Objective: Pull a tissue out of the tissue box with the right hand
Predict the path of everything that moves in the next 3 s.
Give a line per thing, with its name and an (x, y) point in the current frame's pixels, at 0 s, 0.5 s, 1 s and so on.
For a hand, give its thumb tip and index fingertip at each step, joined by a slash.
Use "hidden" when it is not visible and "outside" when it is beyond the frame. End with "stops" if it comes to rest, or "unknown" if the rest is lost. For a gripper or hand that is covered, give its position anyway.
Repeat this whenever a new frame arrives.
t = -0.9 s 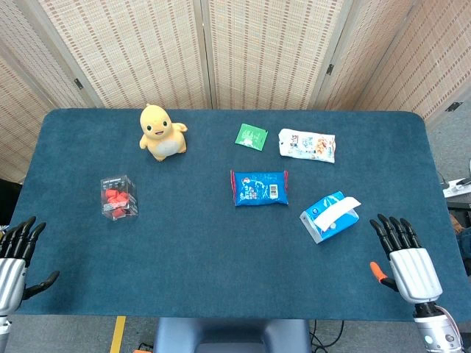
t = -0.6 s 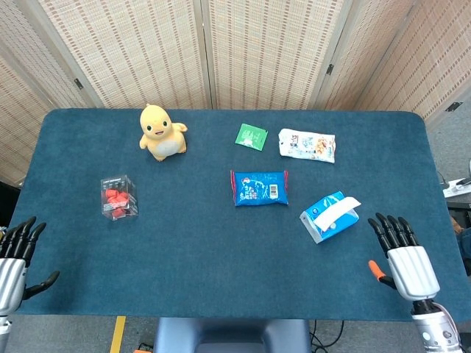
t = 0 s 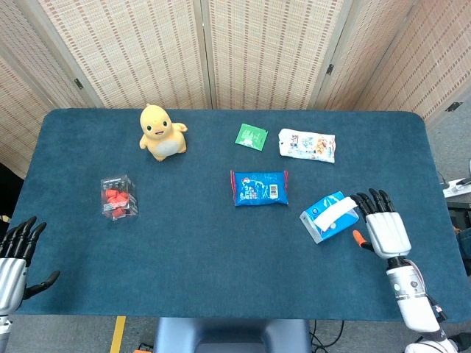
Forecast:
white tissue: (336, 213) (333, 214) (329, 222) (329, 240) (330, 265) (343, 274) (362, 268)
right hand: (355, 232)/(352, 196) (338, 223)/(335, 200) (341, 226)/(340, 213) (347, 250)/(344, 235) (352, 280)/(347, 266) (366, 282)/(351, 227) (375, 265)/(372, 217)

